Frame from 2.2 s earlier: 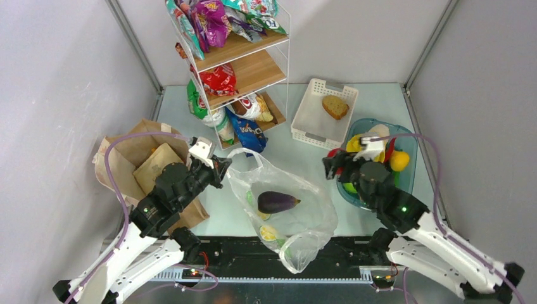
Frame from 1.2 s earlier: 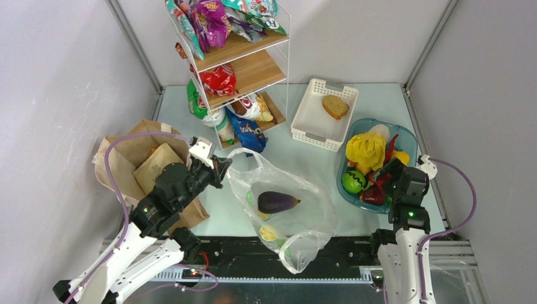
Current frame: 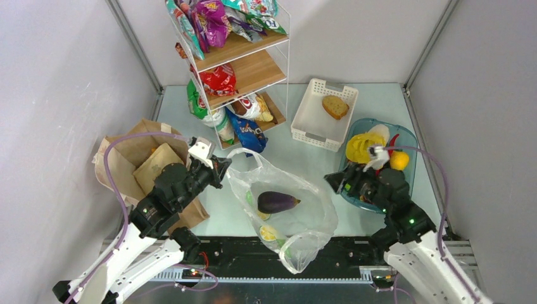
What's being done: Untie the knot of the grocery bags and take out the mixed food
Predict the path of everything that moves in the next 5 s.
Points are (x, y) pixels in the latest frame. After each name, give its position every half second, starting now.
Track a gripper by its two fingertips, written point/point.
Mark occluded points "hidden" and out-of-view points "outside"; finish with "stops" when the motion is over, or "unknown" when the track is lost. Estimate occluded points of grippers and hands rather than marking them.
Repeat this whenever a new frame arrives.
purple eggplant: (277, 202) (277, 202) (277, 202) (277, 198) (281, 202) (284, 207) hidden hidden hidden (281, 204) (288, 190)
clear plastic bag with lemon print: (285, 210) (285, 210) (285, 209) (289, 199) (289, 198) (287, 202) stops
robot's right gripper: (325, 176)/(339, 175) (276, 203)/(287, 196) (268, 201)/(289, 191) (261, 184)/(283, 178) (264, 190)/(286, 185) (276, 191)/(301, 189) (274, 200)/(296, 208) (272, 203)/(292, 215) (277, 204)/(296, 207) (274, 207)/(294, 202) (275, 190)/(294, 182)

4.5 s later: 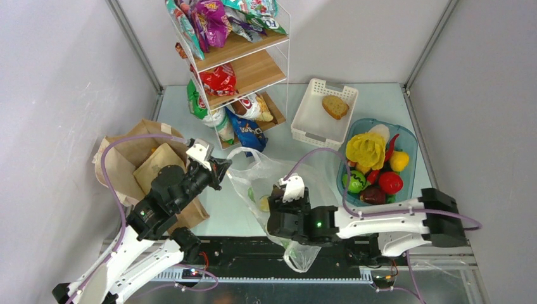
purple eggplant: (281, 204) (290, 187) (324, 163) (373, 159) (372, 168) (371, 178) (373, 182) (376, 181) hidden hidden hidden
clear plastic bag with lemon print: (283, 205) (285, 204) (289, 200) (289, 200) (289, 200) (289, 200) (288, 200) (287, 191) (292, 167) (295, 164) (294, 169)
robot's left gripper: (231, 160)/(231, 160) (231, 160)/(231, 160) (231, 160)/(231, 160) (231, 160)/(231, 160) (231, 160)/(231, 160) (231, 160)/(231, 160) (227, 158)/(227, 158) (227, 158)/(227, 158) (195, 150)/(221, 157) (158, 161)/(187, 159) (184, 165)/(209, 167)
robot's right gripper: (273, 207)/(293, 201) (276, 189)/(294, 180) (309, 158)/(328, 154) (371, 152)/(388, 162) (368, 162)/(382, 175) (377, 160)/(396, 177) (336, 168)/(358, 170) (306, 196)/(309, 195) (332, 149)/(332, 149) (334, 153)/(334, 153) (328, 152)/(341, 152)

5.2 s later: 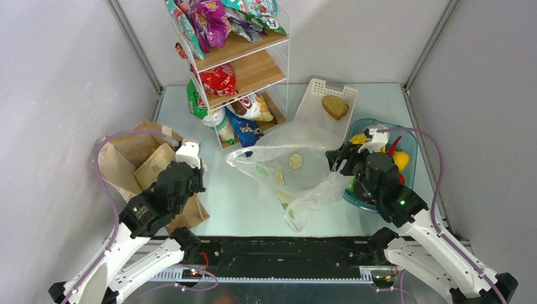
clear plastic bag with lemon print: (294, 170) (307, 177) (320, 184) (325, 186) stops
brown paper bag: (152, 174) (192, 178) (233, 182) (249, 184) stops
beige and red cassava chips bag: (161, 171) (198, 178) (234, 184) (249, 187) (247, 188) (247, 189) (264, 172) (301, 141) (286, 154) (270, 171) (259, 170)
robot's left gripper: (200, 169)/(202, 169) (244, 174)/(244, 174) (277, 160)/(293, 171) (191, 141)/(219, 143) (206, 163)/(209, 163) (211, 164)/(211, 164) (211, 164)/(211, 164) (212, 165)/(212, 165) (189, 147)/(214, 153) (245, 148)/(260, 163) (259, 153)/(260, 154)
robot's right gripper: (328, 151)/(344, 152) (332, 154)/(355, 154) (328, 161)/(351, 159) (290, 169)/(311, 157) (233, 185)/(253, 168) (247, 206)/(251, 202) (259, 188)/(259, 188) (296, 147)/(296, 147) (283, 159)/(283, 159) (266, 175)/(266, 175) (260, 194)/(267, 171)

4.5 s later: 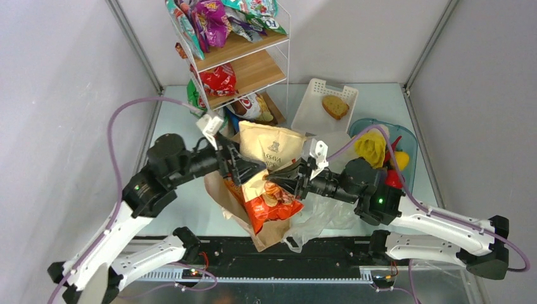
brown paper bag: (251, 186) (251, 186) (251, 186) (251, 186) (251, 186) (251, 186) (251, 186) (251, 186) (251, 186) (251, 186) (211, 177)
beige and red cassava chips bag: (268, 173) (258, 169) (245, 153) (228, 136) (218, 129) (220, 130) (230, 131) (245, 125) (294, 91) (303, 101) (294, 115)
orange snack pouch: (247, 180) hidden (247, 180) (247, 180) (247, 180) (247, 180) (247, 180) (247, 180) (247, 180) (248, 180) (200, 179)
robot's left gripper: (249, 149)/(264, 164) (256, 153)/(258, 154) (234, 134)/(235, 135) (217, 126)/(217, 126) (192, 116)/(191, 116) (209, 123)/(209, 123) (217, 124)/(217, 124) (227, 119)/(236, 116) (200, 140)/(224, 138) (203, 162)/(220, 160) (166, 165)/(166, 165)
robot's right gripper: (265, 176)/(265, 176) (260, 198)/(269, 169) (262, 210)/(273, 175) (242, 190)/(258, 169) (246, 178)/(265, 163) (243, 167)/(260, 156) (241, 166)/(251, 159) (260, 155)/(261, 154) (316, 111)/(318, 110) (329, 116)/(330, 116) (315, 135)/(316, 135)

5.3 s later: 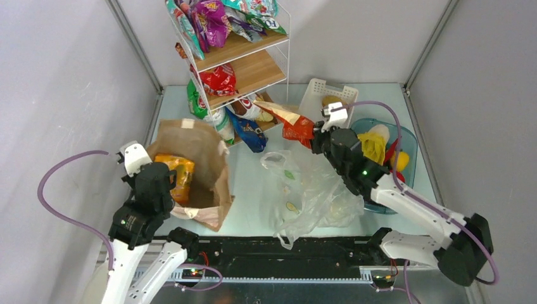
beige and red cassava chips bag: (289, 122) (282, 111) (274, 105) (268, 100) (264, 99) (260, 96) (259, 96) (265, 101) (269, 108) (266, 121) (265, 120)
robot's right gripper: (310, 130)/(311, 130) (297, 114)/(299, 114) (286, 115)/(287, 115) (284, 101)/(285, 101) (276, 99)/(277, 98) (272, 91)/(274, 91) (276, 93)/(277, 92) (278, 105)/(297, 100) (281, 120)/(302, 113) (271, 129)/(290, 121) (259, 135)/(278, 127)

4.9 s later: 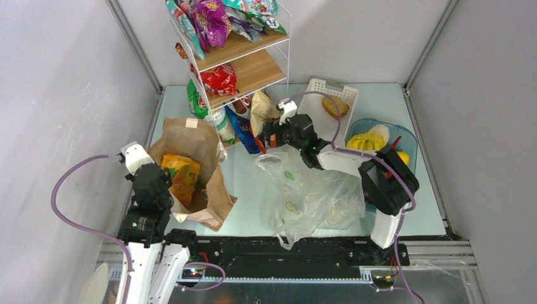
brown paper bag: (190, 173) (190, 173) (191, 173) (191, 173) (191, 173) (192, 173) (192, 173) (192, 173) (195, 173) (209, 177) (228, 185)
beige and red cassava chips bag: (266, 121) (264, 119) (268, 115) (269, 104) (265, 100) (263, 99) (262, 98) (262, 98) (266, 99) stops
orange snack pouch: (179, 178) (180, 178) (180, 178) (180, 178) (180, 178) (180, 178) (180, 178) (180, 178) (183, 177) (202, 173) (230, 172)
robot's left gripper: (148, 166)/(148, 166) (147, 166)/(148, 166) (147, 166)/(147, 166) (147, 166)/(147, 166) (148, 166)/(148, 166) (148, 166)/(148, 166) (148, 166)/(149, 166) (148, 166)/(149, 166) (149, 165)/(150, 165) (170, 159)/(170, 159) (202, 156)/(202, 156)
robot's right gripper: (259, 135)/(278, 127) (263, 131)/(269, 129) (271, 123)/(271, 123) (278, 110)/(278, 110) (272, 97)/(272, 97) (268, 90)/(269, 90) (267, 97)/(267, 97) (264, 103)/(275, 95) (262, 109)/(279, 95) (242, 140)/(259, 120) (226, 183)/(240, 161)

